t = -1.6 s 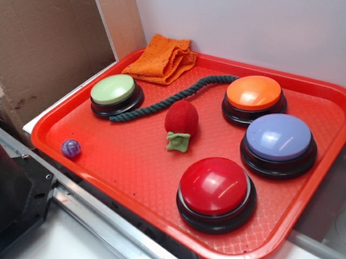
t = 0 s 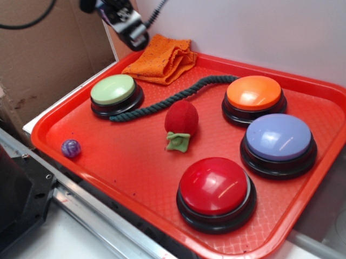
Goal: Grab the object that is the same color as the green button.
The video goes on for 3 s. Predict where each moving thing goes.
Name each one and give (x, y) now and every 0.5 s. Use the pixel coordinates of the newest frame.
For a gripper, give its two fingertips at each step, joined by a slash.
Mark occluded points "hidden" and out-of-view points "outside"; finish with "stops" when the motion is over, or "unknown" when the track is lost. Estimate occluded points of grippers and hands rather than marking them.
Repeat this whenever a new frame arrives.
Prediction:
dark green rope: (175, 98) (175, 98) (175, 98) (175, 98) (174, 97) (170, 95) (166, 93)
robot's right gripper: (118, 20)/(139, 37) (141, 44)/(162, 60) (158, 70)/(179, 86) (167, 83)/(188, 101) (173, 87)/(190, 101) (177, 91)/(185, 98) (167, 86)/(175, 91)

